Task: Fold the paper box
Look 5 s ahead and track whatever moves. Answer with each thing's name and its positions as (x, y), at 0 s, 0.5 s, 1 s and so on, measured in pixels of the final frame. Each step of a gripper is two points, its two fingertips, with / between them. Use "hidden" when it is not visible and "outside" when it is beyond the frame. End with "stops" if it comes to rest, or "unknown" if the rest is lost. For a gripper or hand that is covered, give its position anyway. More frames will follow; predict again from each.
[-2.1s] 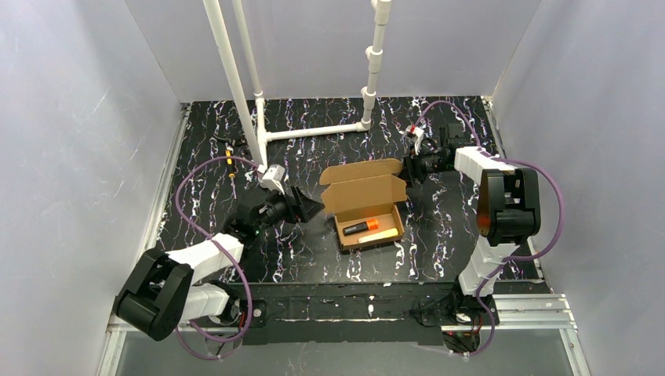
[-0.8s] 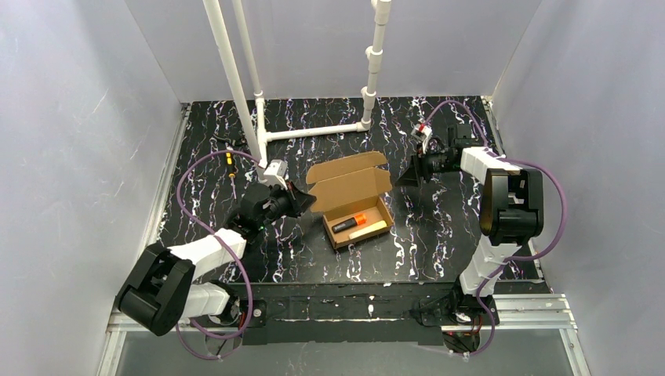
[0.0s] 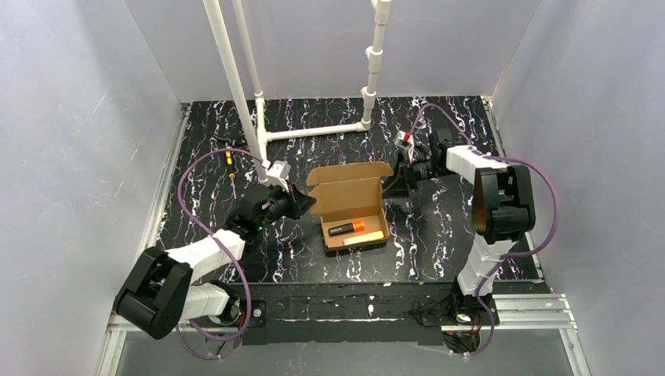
robot's left gripper: (315, 198)/(315, 198) (317, 200)/(317, 200) (318, 201)/(318, 201) (316, 198)/(323, 200) (290, 201)/(299, 203) (310, 210)/(316, 212) (328, 210)/(334, 214) (326, 201)/(336, 207) (323, 195)/(332, 204) (323, 193)/(329, 202) (334, 200)/(334, 201)
robot's right gripper: (382, 196)/(383, 187) (377, 198)/(377, 192) (373, 199)/(373, 194) (373, 197)/(373, 197) (378, 201)/(378, 201) (379, 203)/(379, 203) (379, 203)/(379, 203) (378, 203)/(378, 203) (377, 201)/(377, 200) stops

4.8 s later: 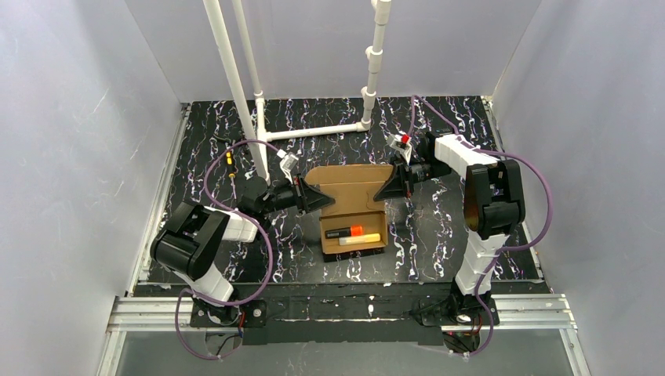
brown cardboard box: (350, 209) (351, 210) (356, 221) (356, 222) (356, 222) (357, 223) (356, 220) (353, 215) (354, 222) (357, 225) (359, 227)
black and orange marker: (344, 232) (345, 232) (352, 248) (352, 251) (352, 251) (352, 251) (348, 245) (343, 238) (347, 239) stops
yellow marker: (359, 239) (361, 239) (370, 253) (371, 256) (371, 256) (371, 256) (366, 250) (361, 243) stops
robot's left gripper: (334, 200)/(334, 201) (332, 197)/(334, 202) (324, 197)/(329, 203) (320, 199)/(326, 204) (316, 197)/(324, 202) (319, 194)/(321, 196) (321, 189)/(321, 189) (320, 185)/(320, 185) (320, 199)/(320, 199) (323, 203)/(323, 203) (327, 205)/(327, 205)
robot's right gripper: (374, 198)/(373, 198) (373, 199)/(373, 199) (375, 206)/(375, 206) (380, 213)/(376, 205) (385, 210)/(381, 200) (386, 209)/(383, 201) (387, 208)/(384, 199) (381, 200)/(380, 189) (384, 202)/(383, 191) (385, 215)/(383, 204) (390, 219)/(388, 207)

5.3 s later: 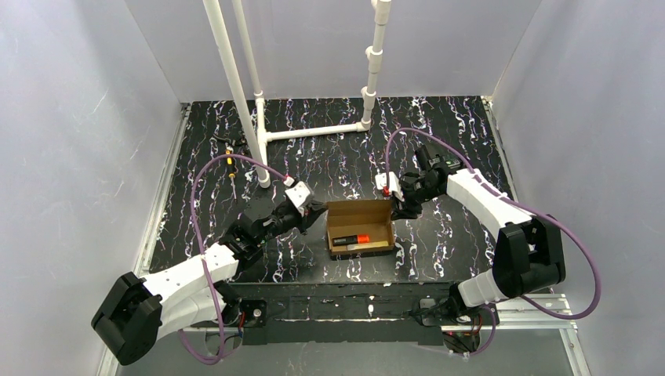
robot's left gripper: (327, 205)/(327, 205) (324, 213)/(330, 219) (325, 224)/(332, 229) (329, 228)/(336, 232) (328, 234)/(335, 238) (308, 242)/(312, 242) (309, 249)/(315, 247) (311, 224)/(316, 223) (310, 219)/(315, 218) (315, 212)/(320, 211) (320, 216)/(324, 215)
robot's right gripper: (390, 220)/(388, 208) (391, 220)/(389, 209) (391, 224)/(389, 213) (390, 225)/(388, 215) (391, 230)/(389, 219) (391, 228)/(390, 217) (393, 232)/(390, 217) (393, 237)/(389, 211) (384, 230)/(379, 207) (369, 218)/(369, 211) (370, 207)/(370, 206)

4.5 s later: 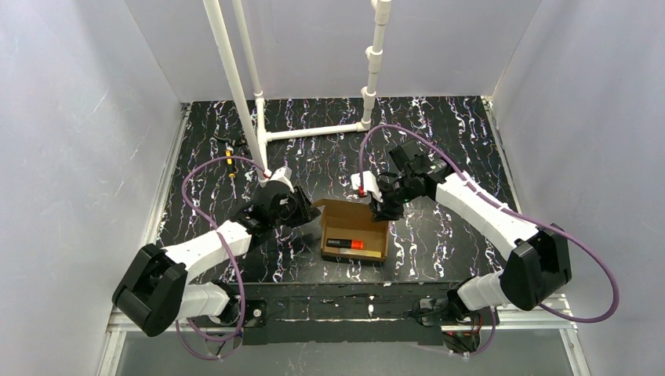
brown cardboard box: (353, 230) (355, 220) (357, 211) (358, 212) (360, 220) (361, 223) stops
black and orange marker: (345, 243) (346, 232) (348, 221) (350, 219) hidden hidden hidden hidden hidden hidden hidden
yellow marker: (361, 252) (362, 241) (363, 230) (365, 226) hidden hidden (370, 235) (371, 235) (371, 235) hidden hidden
robot's left gripper: (314, 212)/(319, 211) (319, 216)/(323, 215) (325, 205)/(328, 204) (318, 205)/(322, 204) (307, 212)/(312, 211) (312, 206)/(318, 206) (330, 216)/(335, 217) (325, 213)/(331, 214) (305, 206)/(326, 206) (311, 212)/(329, 214) (320, 218)/(334, 220)
robot's right gripper: (372, 221)/(371, 211) (369, 207)/(369, 206) (373, 195)/(373, 195) (376, 198)/(376, 197) (379, 231)/(378, 218) (386, 257)/(378, 228) (387, 244)/(384, 217) (383, 219)/(385, 209) (383, 224)/(384, 213) (385, 224)/(386, 215) (385, 227)/(385, 221)

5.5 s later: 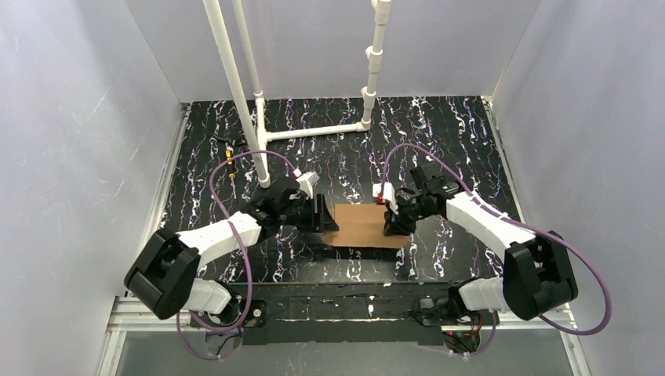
brown cardboard box: (365, 225) (365, 226) (366, 224) (366, 225) (366, 223) (366, 224) (372, 229) (377, 226) (381, 221) (386, 216) (390, 212)
robot's left gripper: (329, 227)/(337, 228) (332, 229)/(336, 229) (319, 216)/(335, 217) (328, 222)/(339, 220) (322, 209)/(336, 205) (327, 219)/(334, 217) (335, 232)/(341, 231) (345, 235)/(352, 232) (358, 229)/(363, 226) (360, 227)/(365, 223) (362, 221)/(367, 217)
robot's right gripper: (384, 234)/(384, 228) (384, 238)/(384, 228) (392, 230)/(395, 211) (392, 229)/(395, 218) (387, 217)/(390, 200) (391, 219)/(393, 211) (392, 217)/(396, 211) (389, 203)/(393, 197) (400, 205)/(408, 180) (400, 224)/(402, 199) (416, 205)/(429, 209)

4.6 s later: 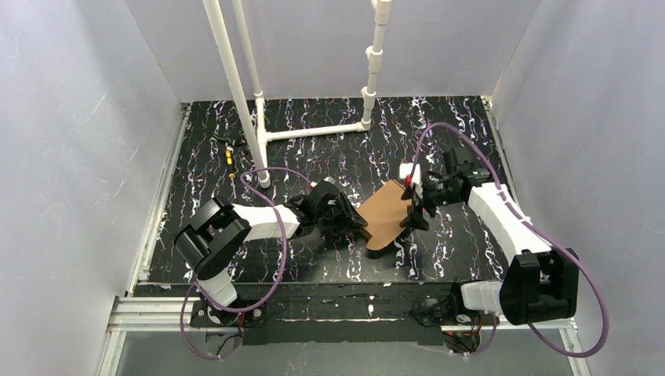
brown cardboard box: (387, 215) (392, 211) (397, 208) (399, 208) (400, 208) (401, 209) (401, 210) (402, 210) (402, 211) (400, 210) (382, 200)
robot's left gripper: (360, 227)/(365, 223) (362, 221)/(367, 217) (368, 219)/(373, 215) (369, 220)/(375, 216) (369, 220)/(375, 216) (349, 215)/(369, 208) (355, 211)/(374, 210) (370, 210)/(386, 210) (378, 210)/(389, 209) stops
robot's right gripper: (400, 225)/(402, 199) (416, 205)/(429, 209) (410, 204)/(417, 216) (408, 204)/(411, 211) (408, 211)/(409, 213) stops

